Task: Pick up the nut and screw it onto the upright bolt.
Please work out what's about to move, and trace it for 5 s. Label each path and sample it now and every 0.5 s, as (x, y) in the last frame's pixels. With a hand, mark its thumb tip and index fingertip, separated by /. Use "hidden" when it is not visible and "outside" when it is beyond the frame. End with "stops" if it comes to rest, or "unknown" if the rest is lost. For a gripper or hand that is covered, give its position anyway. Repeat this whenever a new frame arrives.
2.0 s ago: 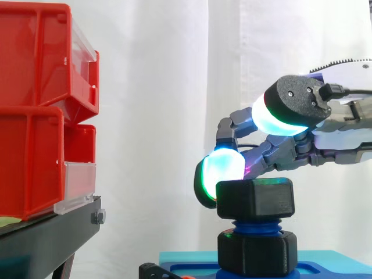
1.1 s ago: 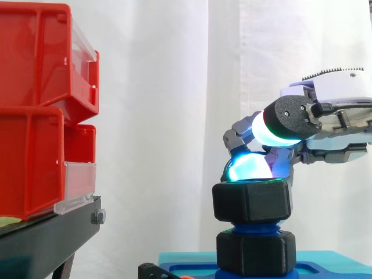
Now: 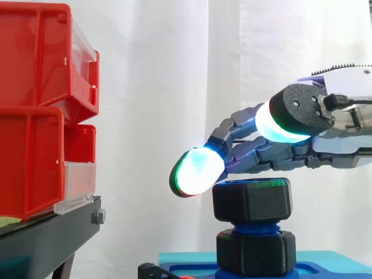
five-fingered robot hand: (259, 124)/(185, 189) (261, 126)/(198, 195) (262, 127)/(211, 201) (262, 133)/(235, 205) (259, 134)/(243, 203) (257, 127)/(199, 187) (257, 102)/(179, 182) (258, 100)/(180, 188) (259, 113)/(196, 198) (261, 129)/(219, 204) (260, 134)/(241, 202)

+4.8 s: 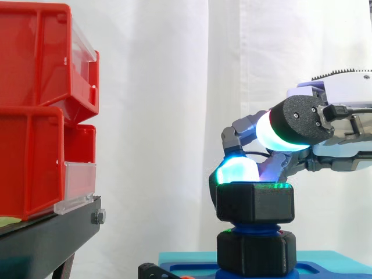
five-fingered robot hand: (260, 133)/(236, 204) (259, 134)/(248, 199) (256, 129)/(222, 189) (252, 110)/(188, 176) (253, 102)/(177, 177) (259, 111)/(183, 193) (261, 119)/(192, 200) (261, 129)/(206, 206) (264, 143)/(227, 214) (263, 150)/(244, 214) (256, 136)/(244, 193)

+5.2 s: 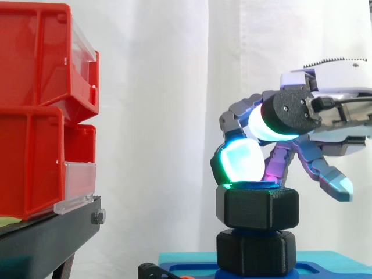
five-fingered robot hand: (252, 126)/(241, 180) (250, 113)/(203, 169) (246, 123)/(176, 181) (246, 146)/(168, 207) (255, 162)/(176, 227) (259, 167)/(192, 236) (259, 165)/(208, 237) (257, 165)/(225, 234) (253, 166)/(243, 229) (252, 159)/(211, 227) (248, 144)/(185, 212)

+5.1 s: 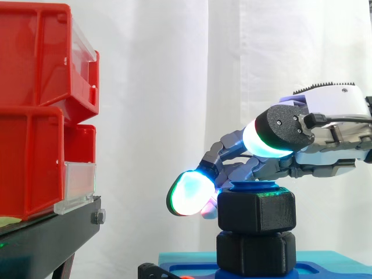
five-fingered robot hand: (247, 141)/(180, 209) (248, 127)/(172, 210) (249, 124)/(179, 215) (248, 130)/(197, 220) (248, 136)/(219, 221) (248, 140)/(219, 219) (248, 138)/(209, 218) (248, 135)/(198, 219) (249, 132)/(186, 220) (248, 133)/(187, 220) (248, 136)/(197, 221)

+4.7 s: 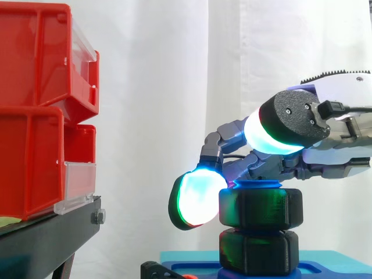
five-fingered robot hand: (248, 134)/(189, 220) (248, 137)/(202, 221) (251, 150)/(223, 226) (251, 147)/(219, 220) (252, 145)/(215, 214) (249, 132)/(192, 205) (247, 123)/(178, 200) (248, 123)/(197, 209) (249, 132)/(216, 208) (251, 139)/(238, 209) (251, 141)/(217, 210)

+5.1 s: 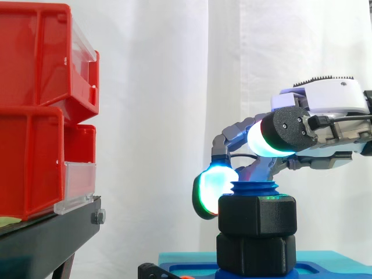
five-fingered robot hand: (251, 141)/(210, 210) (252, 139)/(201, 210) (252, 136)/(193, 210) (253, 135)/(186, 211) (255, 138)/(189, 215) (257, 150)/(201, 222) (257, 156)/(225, 224) (255, 152)/(219, 223) (253, 146)/(205, 221) (251, 141)/(194, 221) (253, 141)/(191, 227)

